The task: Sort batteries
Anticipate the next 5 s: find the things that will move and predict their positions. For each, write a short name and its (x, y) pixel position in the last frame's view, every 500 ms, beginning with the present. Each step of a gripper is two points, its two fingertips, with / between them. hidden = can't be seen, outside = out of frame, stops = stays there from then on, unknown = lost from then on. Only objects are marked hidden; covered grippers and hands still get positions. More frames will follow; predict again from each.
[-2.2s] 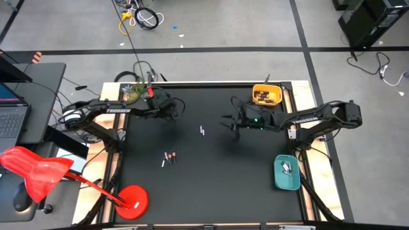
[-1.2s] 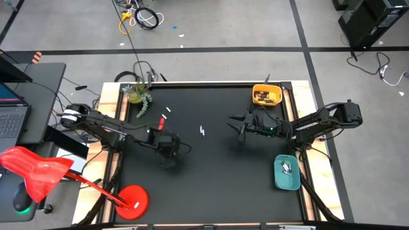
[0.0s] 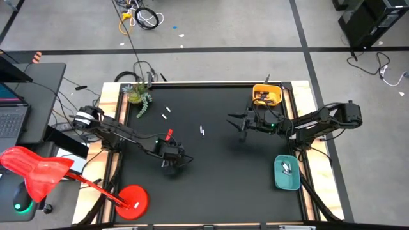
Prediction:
left gripper: (171, 158)/(178, 157) (172, 158)/(177, 157) (177, 159)/(180, 156) (185, 155)/(188, 149) (188, 150)/(191, 141) (184, 151)/(191, 143) (180, 153)/(189, 147) (176, 156)/(187, 150) (173, 157)/(184, 152) stops
right gripper: (227, 114)/(226, 120) (227, 116)/(226, 121) (227, 124)/(226, 130) (242, 136)/(245, 143) (258, 141)/(263, 147) (262, 142)/(269, 147) (266, 142)/(273, 146) (269, 143)/(277, 146) (271, 149)/(279, 150) stops

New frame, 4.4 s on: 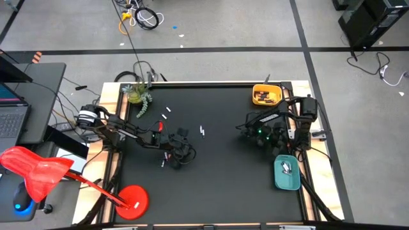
right gripper: (272, 150)/(279, 151) (272, 149)/(279, 150) (272, 147)/(279, 149) (270, 145)/(277, 148) (263, 145)/(270, 149) (262, 143)/(269, 146) (265, 145)/(273, 148) (269, 151)/(277, 153) (270, 156)/(277, 157) (270, 155)/(277, 157) (255, 147)/(262, 151)

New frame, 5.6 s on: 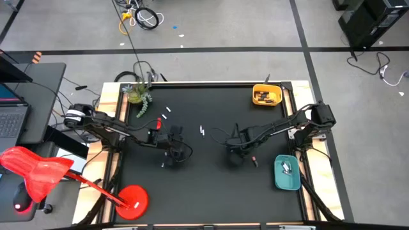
black and copper battery: (254, 162) (245, 166) (236, 169) (232, 171) hidden hidden hidden hidden hidden hidden hidden
right gripper: (230, 153)/(237, 158) (214, 146)/(221, 153) (201, 140)/(207, 148) (203, 147)/(209, 155) (221, 173)/(227, 181) (230, 172)/(235, 179) (230, 170)/(236, 177) (231, 170)/(235, 175) (232, 170)/(235, 173) (235, 167)/(237, 169) (237, 156)/(239, 158)

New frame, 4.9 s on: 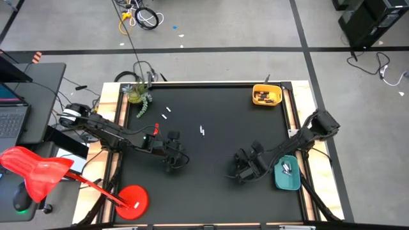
left gripper: (167, 163)/(177, 160) (167, 163)/(178, 160) (169, 160)/(179, 156) (170, 156)/(180, 152) (171, 153)/(181, 148) (168, 156)/(178, 152) (166, 159)/(176, 156) (165, 162)/(174, 159) (166, 162)/(174, 159) stops
right gripper: (236, 161)/(238, 164) (243, 135)/(243, 138) (239, 128)/(239, 132) (236, 121)/(235, 125) (232, 114)/(231, 119) (228, 114)/(226, 119) (223, 115)/(221, 119) (220, 115)/(217, 120) (219, 116)/(216, 121) (219, 118)/(216, 122) (219, 125)/(217, 129)

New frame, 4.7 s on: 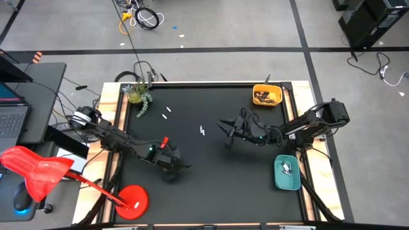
left gripper: (168, 161)/(173, 160) (169, 160)/(172, 160) (195, 151)/(196, 148) (217, 134)/(218, 131) (219, 131)/(220, 129) (219, 130)/(220, 128) (220, 128)/(221, 126) (220, 127)/(221, 124) (218, 129)/(219, 122) (210, 138)/(212, 129) (194, 147)/(198, 137)
right gripper: (219, 119)/(215, 123) (220, 128)/(219, 133) (217, 135)/(217, 141) (219, 127)/(217, 132) (220, 125)/(219, 131) (222, 124)/(220, 129) (220, 125)/(217, 129) (219, 122)/(216, 127) (215, 123)/(214, 125) (223, 105)/(222, 107) (251, 95)/(250, 98)

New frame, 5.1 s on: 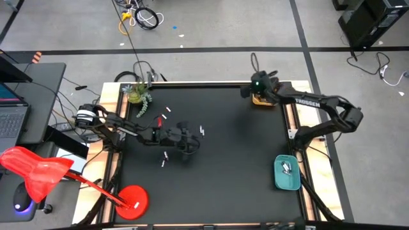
small silver battery: (163, 163) (163, 163) hidden hidden hidden hidden hidden hidden hidden (208, 146) (210, 147)
left gripper: (190, 149)/(195, 139) (180, 152)/(187, 143) (166, 156)/(175, 149) (159, 162)/(168, 156) (159, 165)/(168, 160) (160, 165)/(167, 162) (162, 164)/(166, 163) (171, 163)/(174, 161) (193, 153)/(195, 151) (208, 147)/(208, 145) (210, 148)/(210, 146)
right gripper: (258, 94)/(257, 96) (249, 101)/(246, 105) (217, 118)/(215, 123) (207, 125)/(204, 130) (206, 122)/(204, 128) (206, 120)/(204, 127) (206, 123)/(204, 129) (205, 130)/(204, 135) (210, 139)/(209, 145) (212, 143)/(211, 149) (207, 138)/(206, 148)

